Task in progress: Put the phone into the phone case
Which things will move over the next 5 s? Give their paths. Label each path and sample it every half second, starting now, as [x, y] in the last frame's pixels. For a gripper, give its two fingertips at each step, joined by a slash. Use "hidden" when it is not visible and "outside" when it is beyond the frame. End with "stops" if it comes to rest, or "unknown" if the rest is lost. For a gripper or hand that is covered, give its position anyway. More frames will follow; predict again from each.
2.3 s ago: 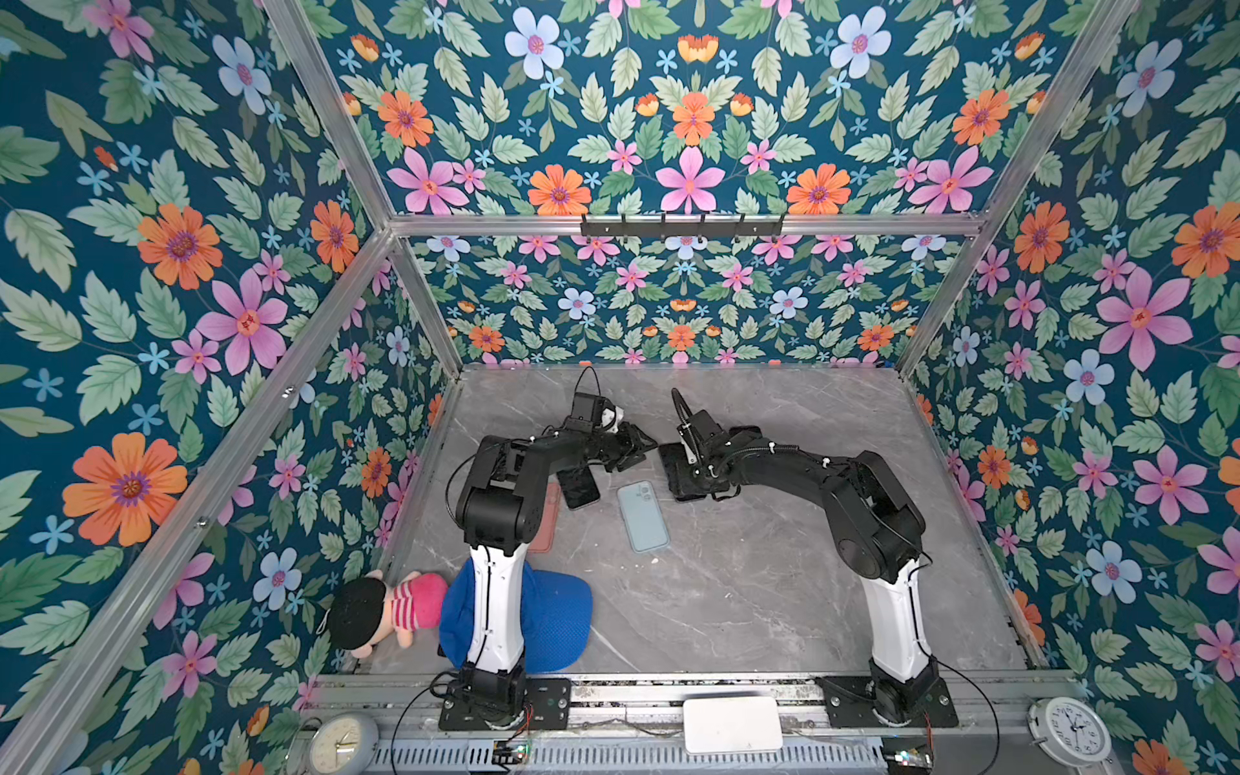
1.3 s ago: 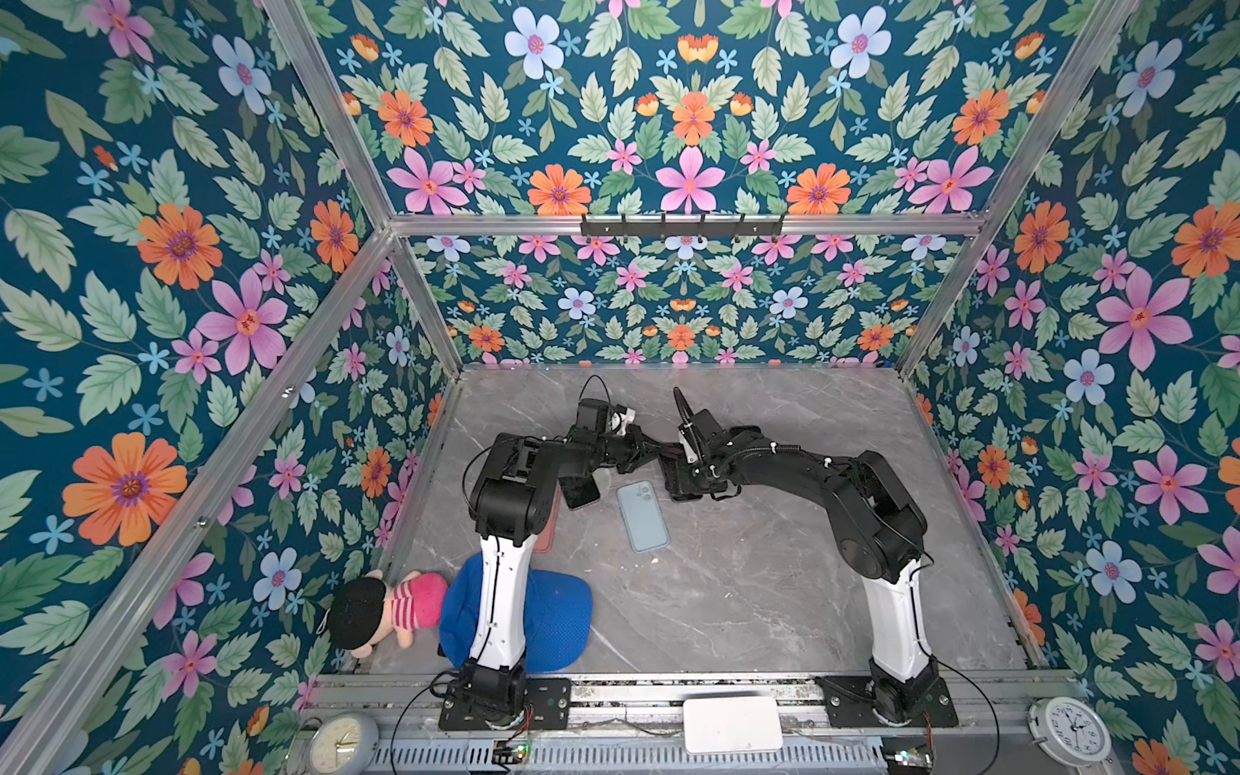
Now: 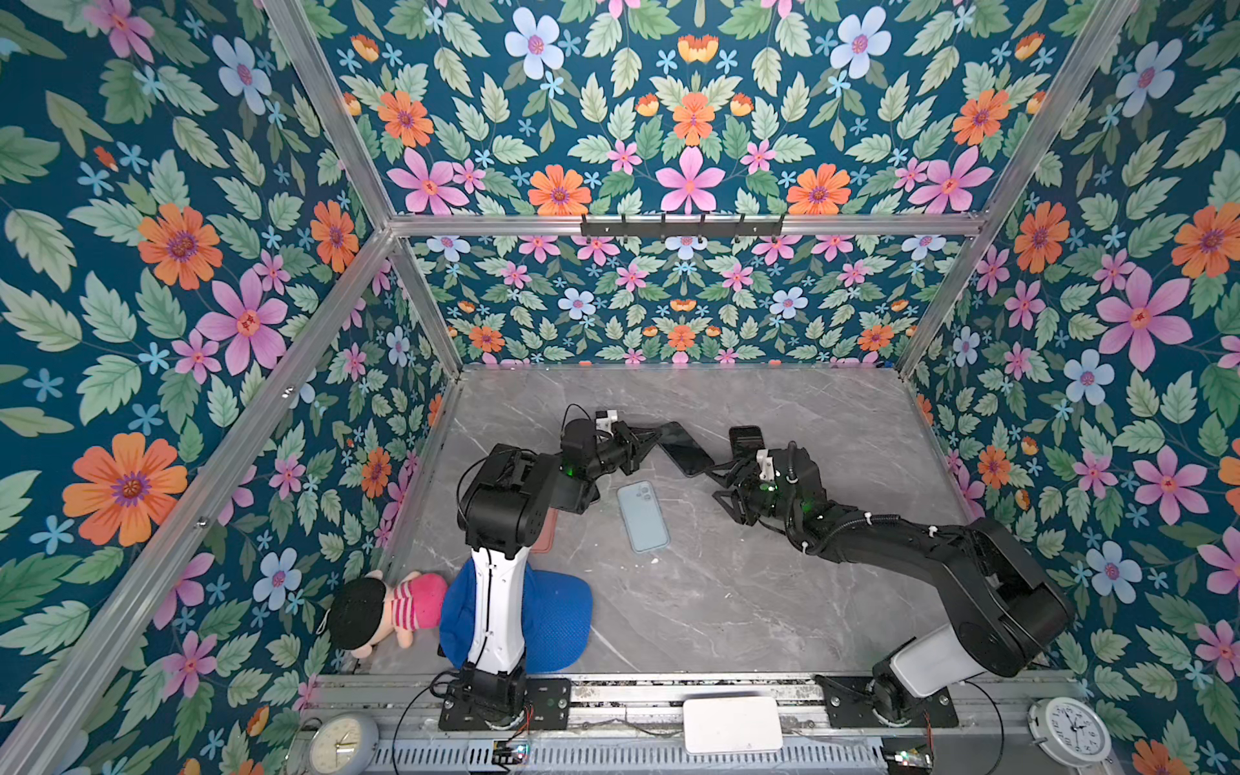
black phone: [686, 448] [688, 447] [690, 446] [692, 448] [701, 458] [703, 466] [701, 472] [699, 479] [703, 480] [702, 483] [694, 495]
left gripper: [672, 426]/[661, 438] [673, 425]/[663, 436] [674, 424]/[665, 434] [668, 428]/[658, 442] [654, 450]/[647, 463] [645, 472]/[640, 480] [643, 475]/[636, 482] [641, 479]/[632, 484] [643, 483]/[634, 489] [644, 488]/[635, 496] [643, 493]/[635, 503]
right gripper: [705, 471]/[713, 494] [706, 464]/[712, 482] [707, 457]/[711, 471] [711, 460]/[715, 472] [722, 468]/[725, 478] [724, 471]/[728, 482] [724, 476]/[726, 487] [723, 480]/[725, 492] [724, 482]/[728, 493] [723, 485]/[727, 496] [718, 497]/[721, 508]

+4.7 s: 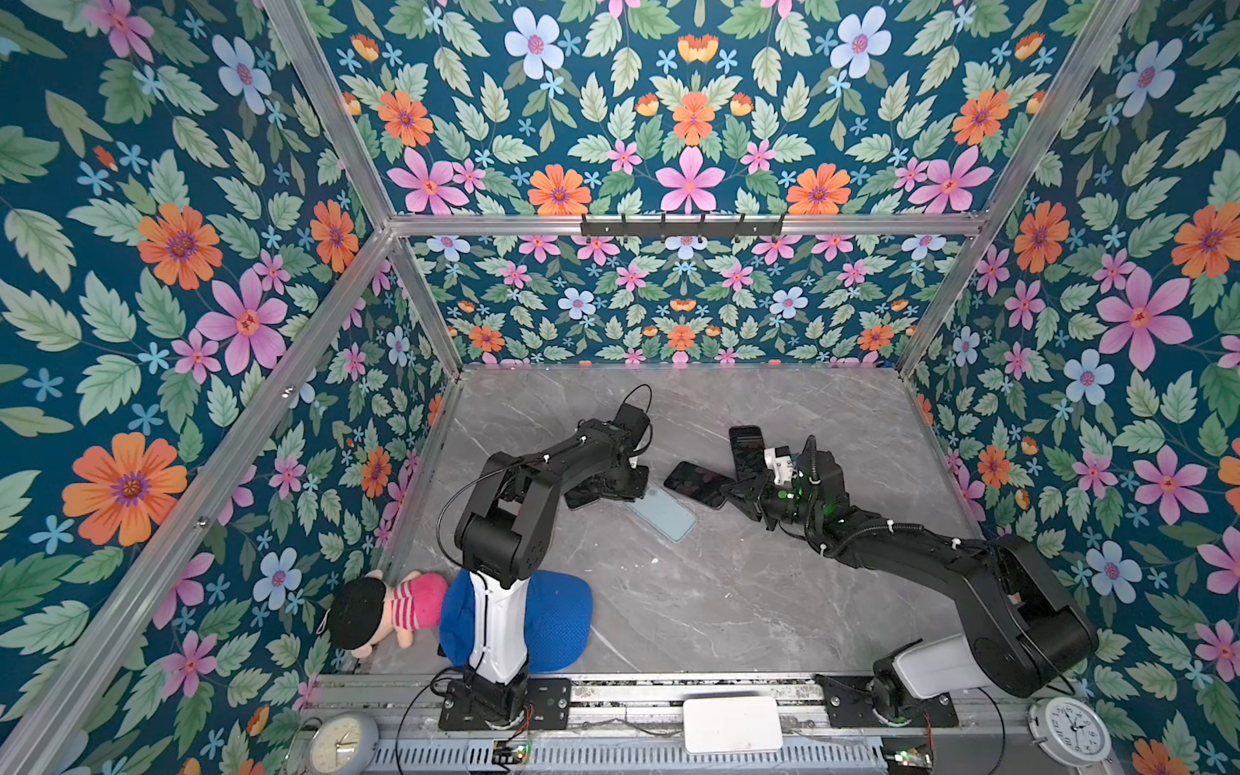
black phone: [701, 484] [691, 497] [682, 504] [675, 508] [671, 508] [667, 506] [665, 506] [665, 508] [666, 510] stops
right gripper: [723, 486]/[727, 498] [714, 499]/[718, 511] [705, 504]/[709, 517] [698, 508]/[702, 521] [694, 509]/[698, 521] [691, 510]/[694, 521] [689, 510]/[692, 521] [688, 511]/[693, 524] [689, 513]/[694, 529] [692, 513]/[699, 534] [694, 506]/[703, 523]

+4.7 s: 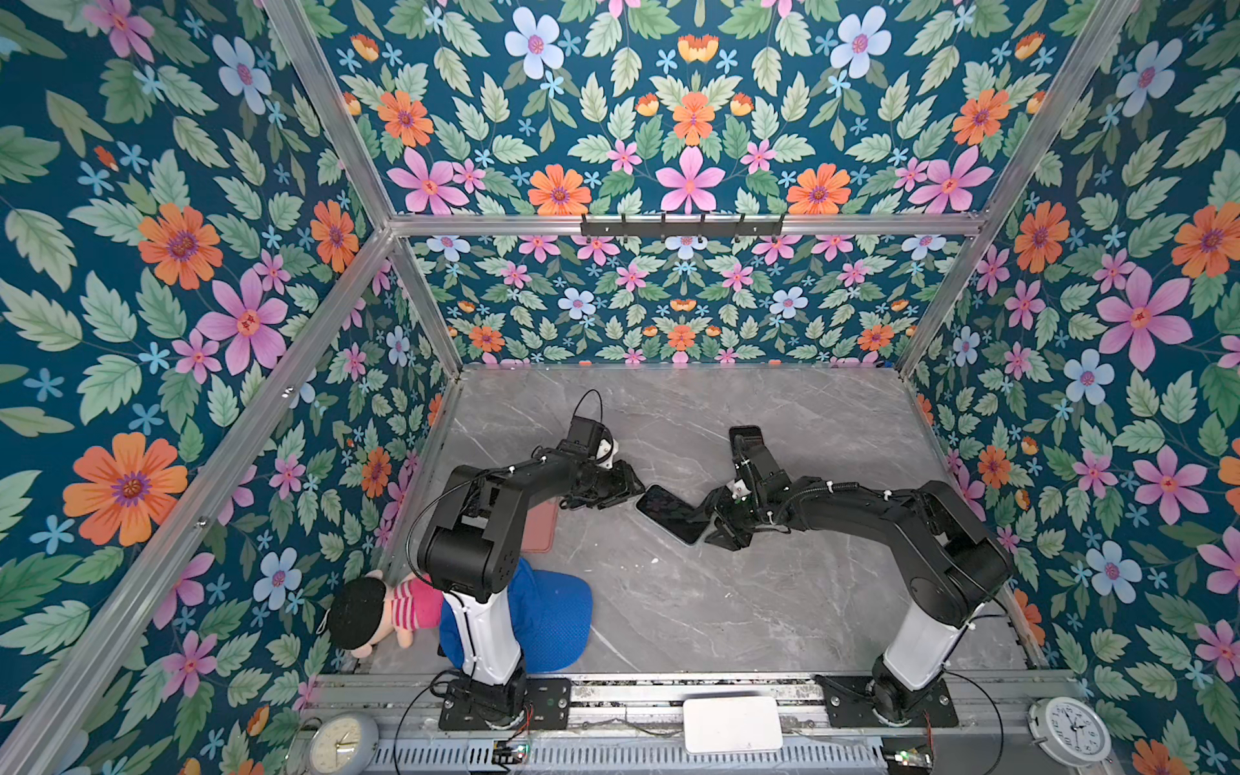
left gripper: [645, 486]/[637, 494] [647, 505]/[636, 516] [657, 508]/[644, 521] [667, 503]/[657, 514] [666, 503]/[657, 515] [665, 524]/[655, 537] stops
right gripper: [696, 513]/[703, 539] [692, 500]/[703, 510] [687, 501]/[698, 511] [693, 512]/[703, 527] [696, 522]/[707, 537] [696, 529]/[707, 544] [695, 531]/[709, 545] [690, 538]/[702, 551] [686, 541]/[698, 555] [686, 539]/[698, 552] [692, 531]/[703, 544]

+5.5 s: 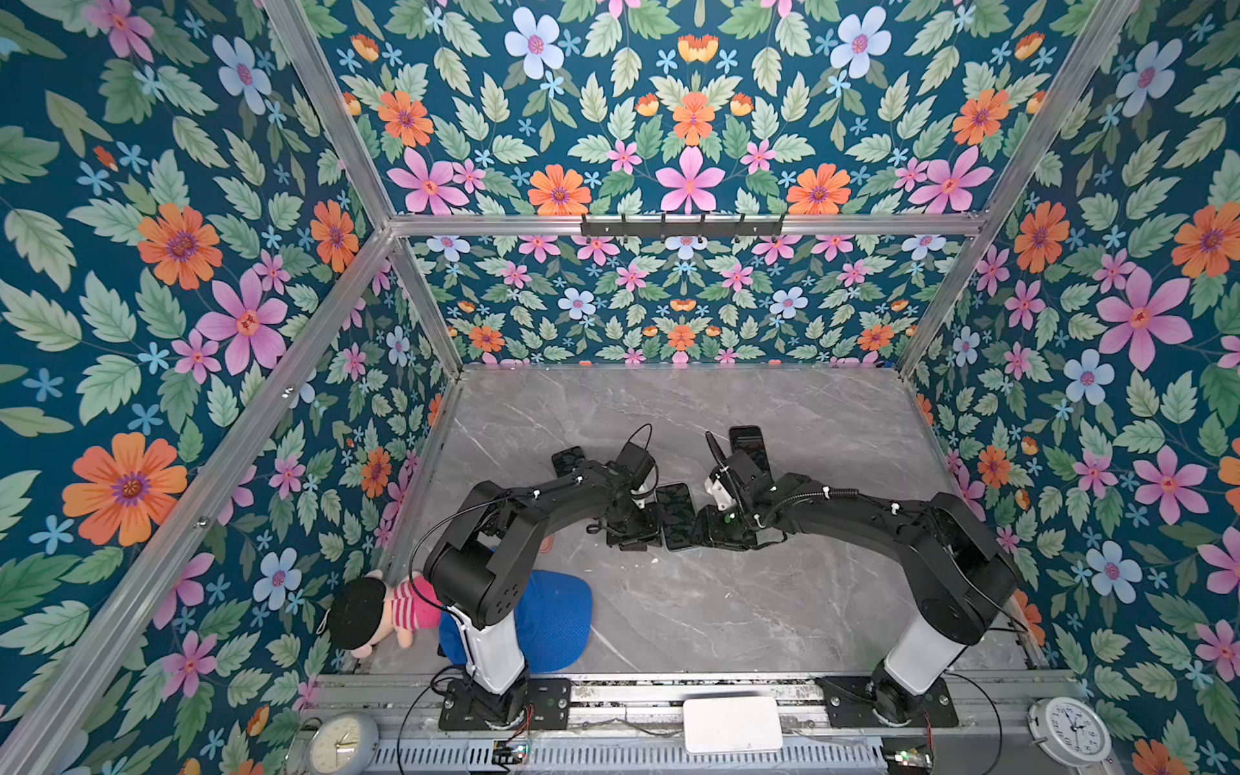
left gripper: [659, 537]/[647, 548] [661, 537]/[653, 550] [668, 537]/[660, 549] [669, 536]/[662, 547] [665, 520]/[656, 532] [659, 489]/[645, 501] [670, 468]/[653, 478] [676, 468]/[660, 479] [679, 471]/[664, 482] [681, 472]/[667, 482] [666, 469]/[649, 477]

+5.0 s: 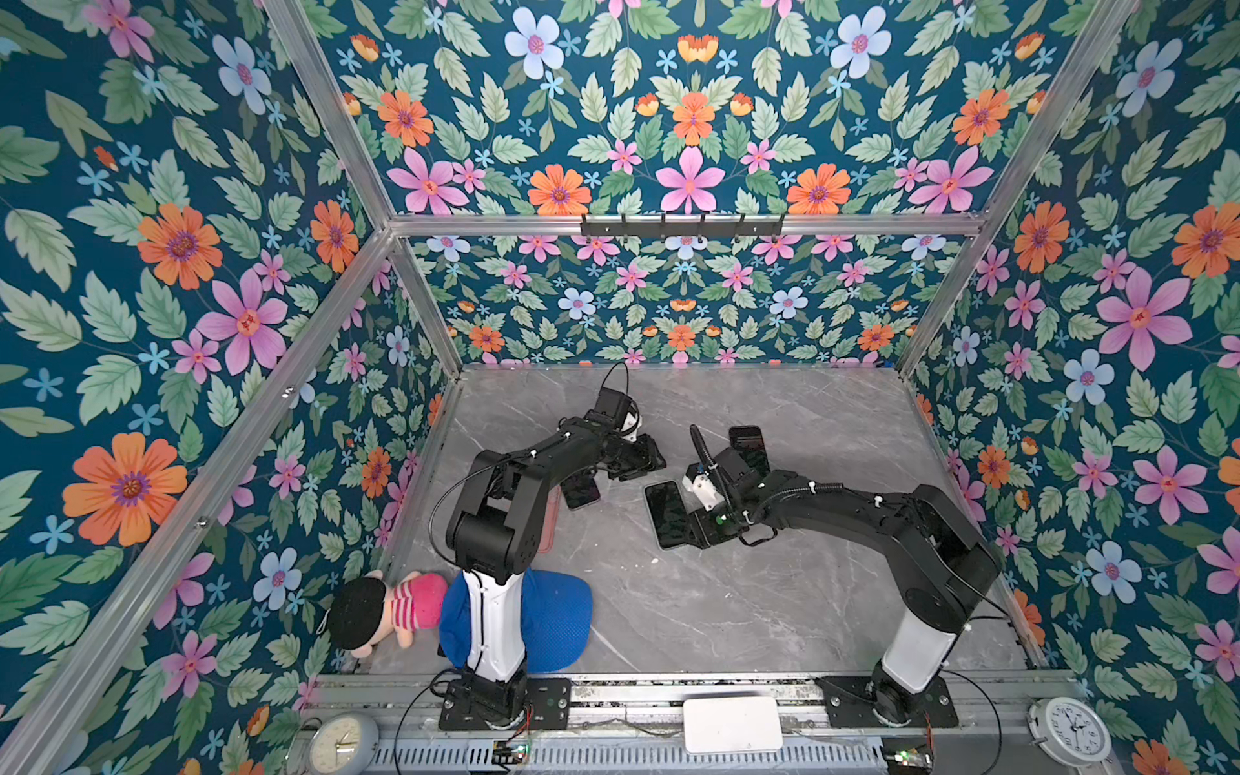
left gripper: [666, 465]/[649, 473] [655, 519]/[645, 533] [660, 537]/[650, 551] [657, 540]/[649, 552] [654, 538]/[646, 550] [653, 537]/[645, 548] [651, 535]/[642, 547] [645, 531]/[634, 544] [652, 531]/[642, 544] stops

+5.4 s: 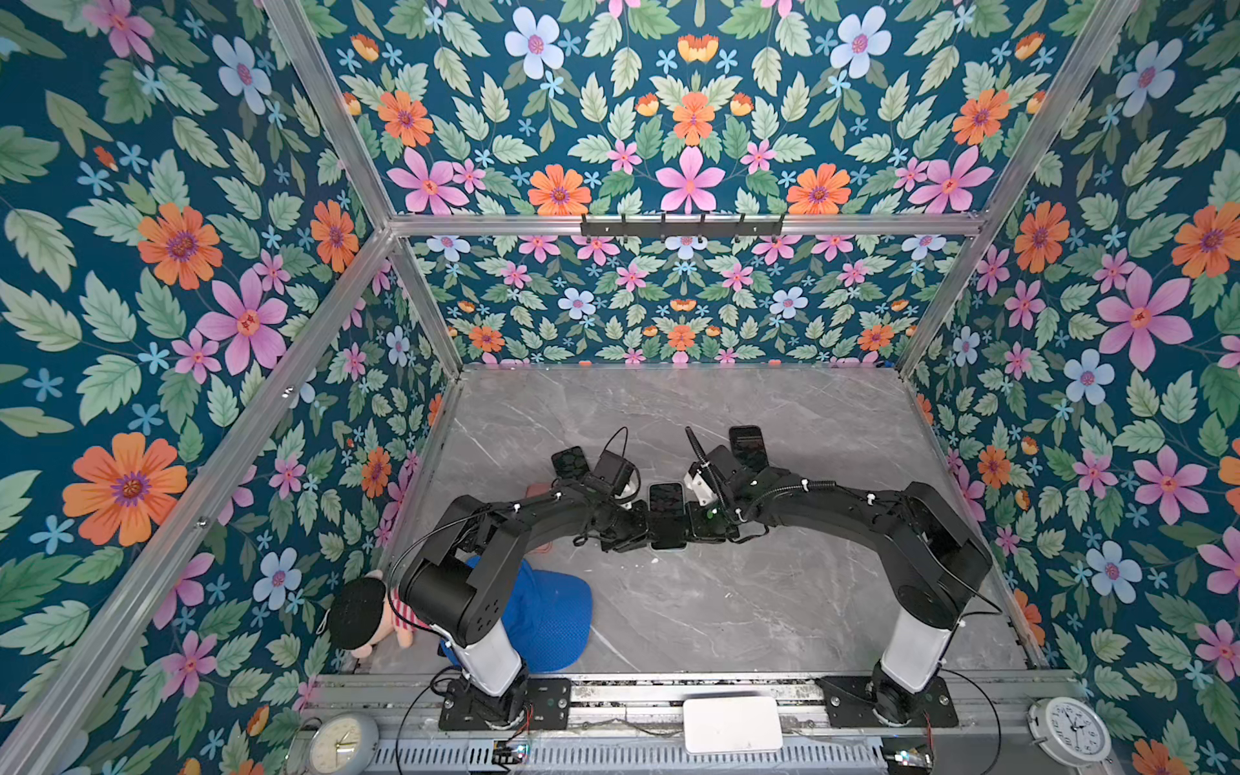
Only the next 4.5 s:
left gripper: [655, 535]/[645, 546] [657, 535]/[647, 548] [659, 536]/[650, 549] [660, 534]/[650, 547] [655, 517]/[645, 531] [657, 502]/[646, 515] [660, 502]/[648, 515] [659, 501]/[648, 514] [640, 501]/[625, 512] [624, 504]/[604, 512]
right gripper: [684, 529]/[696, 542] [684, 530]/[696, 544] [684, 532]/[696, 545] [684, 530]/[695, 543] [683, 513]/[693, 527] [679, 496]/[690, 510] [683, 497]/[693, 511] [681, 497]/[692, 510] [661, 504]/[689, 512] [647, 513]/[690, 517]

